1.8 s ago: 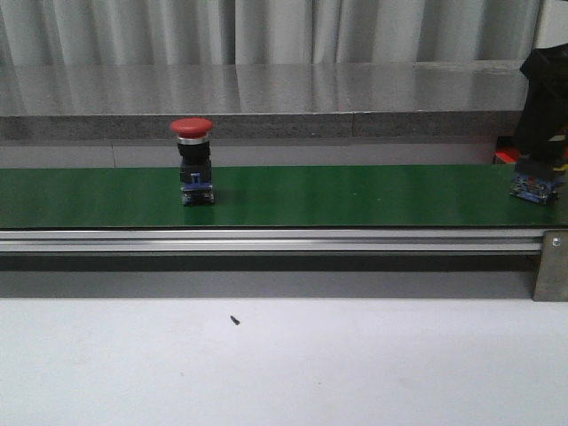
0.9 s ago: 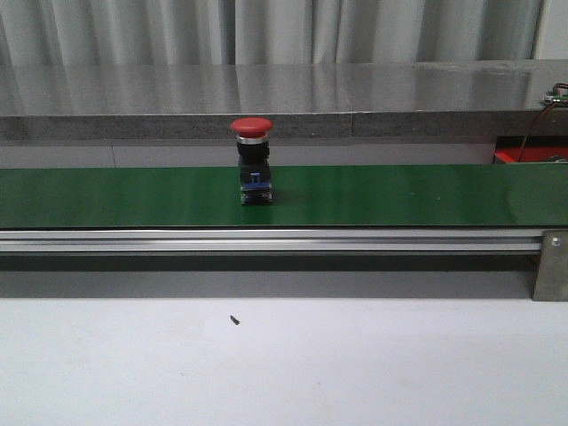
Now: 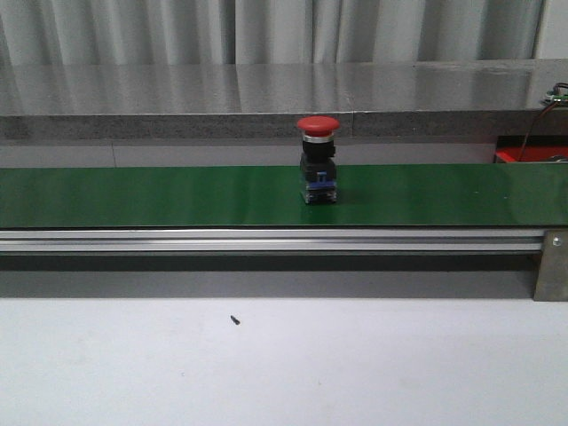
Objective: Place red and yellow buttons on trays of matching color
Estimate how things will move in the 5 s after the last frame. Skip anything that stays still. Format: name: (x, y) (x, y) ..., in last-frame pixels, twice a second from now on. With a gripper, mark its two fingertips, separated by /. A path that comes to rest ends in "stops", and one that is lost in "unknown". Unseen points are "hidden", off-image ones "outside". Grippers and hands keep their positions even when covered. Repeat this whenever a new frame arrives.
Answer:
red push button: (319, 160) (356, 160) (392, 160) (429, 159) (466, 159) (504, 159) (531, 140) hidden hidden hidden hidden
robot's right gripper: outside outside outside outside (488, 68)/(529, 70) (482, 147)/(518, 143) (513, 135)/(539, 134) outside outside outside outside

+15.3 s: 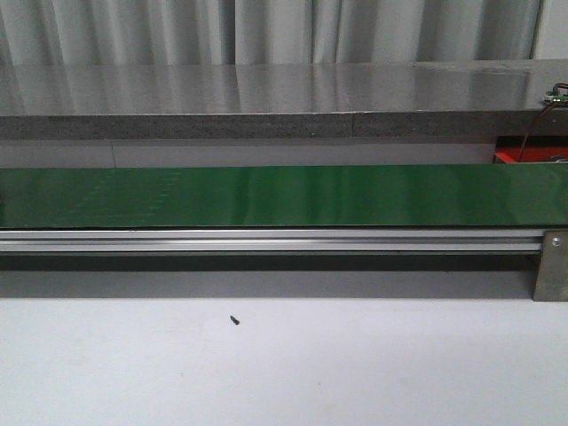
yellow push button: hidden (5, 162) (34, 162) (67, 162) (99, 162) (135, 161) (172, 161) (207, 161) (242, 161) (277, 161) (311, 160)

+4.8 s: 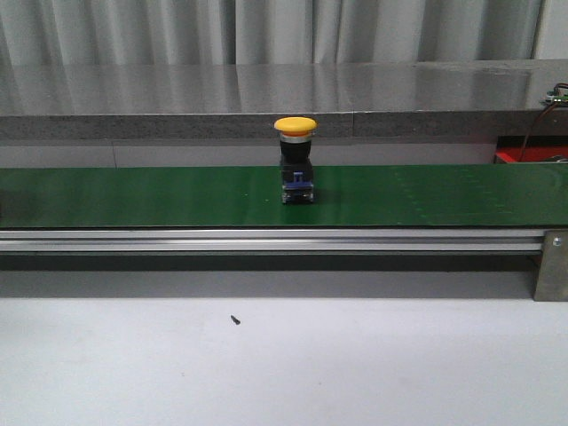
yellow push button: (296, 160) (332, 160) (368, 160) (407, 159) (441, 159) (477, 159) (513, 158) (549, 158) (563, 141) hidden hidden
yellow push button with yellow tab: hidden (3, 164) (29, 163) (63, 163) (96, 162) (128, 162) (163, 162) (199, 162) (235, 162) (271, 162) (305, 161)
robot's right gripper: outside outside outside outside outside outside outside (529, 133)/outside (551, 139)/outside outside/(455, 11) outside

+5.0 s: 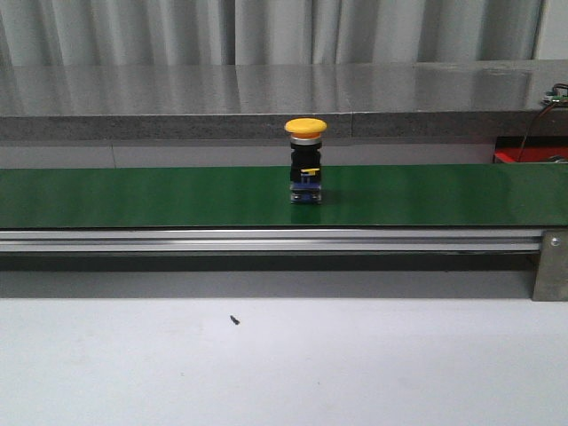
yellow push button with yellow tab: (305, 161) (341, 161) (378, 160) (415, 160) (454, 159) (478, 161) hidden hidden hidden hidden hidden
robot's right gripper: outside outside outside (555, 124)/outside (474, 137)/(518, 136) (467, 155)/(495, 155) (534, 115)/(564, 117) outside stops

